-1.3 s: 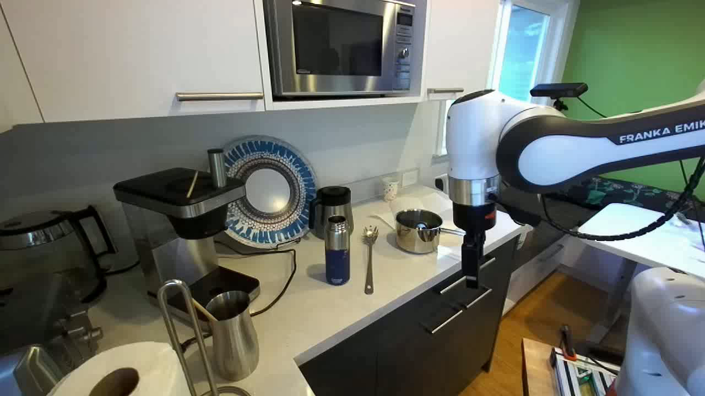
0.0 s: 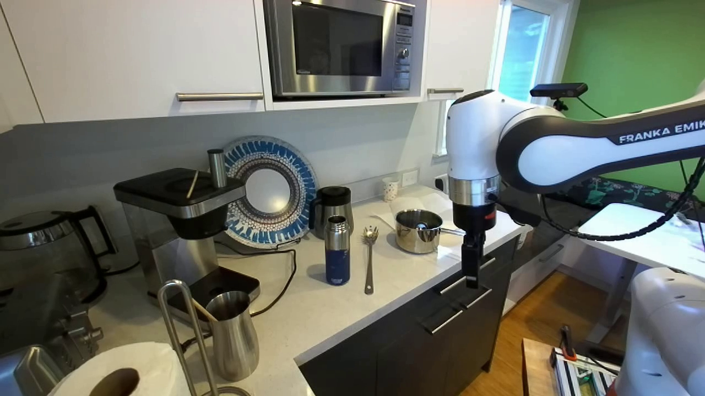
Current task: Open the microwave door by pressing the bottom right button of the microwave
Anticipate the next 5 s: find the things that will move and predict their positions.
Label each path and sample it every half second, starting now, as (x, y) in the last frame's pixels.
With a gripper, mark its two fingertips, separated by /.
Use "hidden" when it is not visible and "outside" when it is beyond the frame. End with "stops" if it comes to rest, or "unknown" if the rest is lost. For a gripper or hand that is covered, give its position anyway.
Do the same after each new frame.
black robot gripper: (473, 288)/(467, 274) (453, 220)/(460, 213) (434, 153)/(452, 152) (418, 111)/(442, 114) (409, 97)/(433, 102) (409, 89)/(425, 93) (412, 88)/(417, 90) (408, 86)/(412, 87) (403, 84)/(407, 85) (400, 82)/(403, 83) (397, 81)/(401, 82)

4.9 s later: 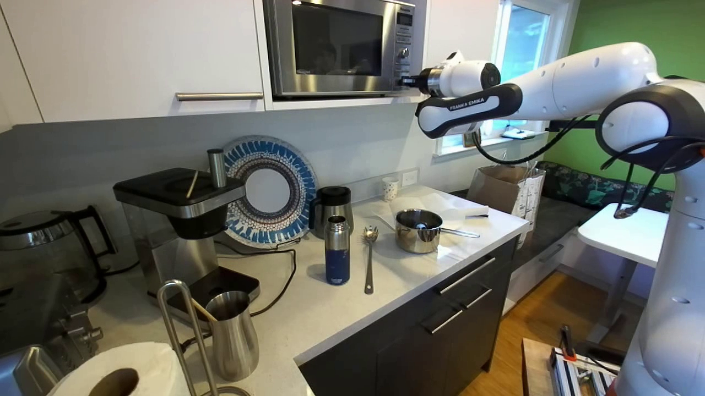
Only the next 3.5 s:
black robot gripper: (398, 81)/(401, 82) (396, 81)/(399, 82) (394, 81)/(397, 82) (394, 79)/(398, 80) (400, 72)/(404, 75) (419, 80)/(426, 83) (440, 90)/(450, 93) (459, 99)/(473, 102)

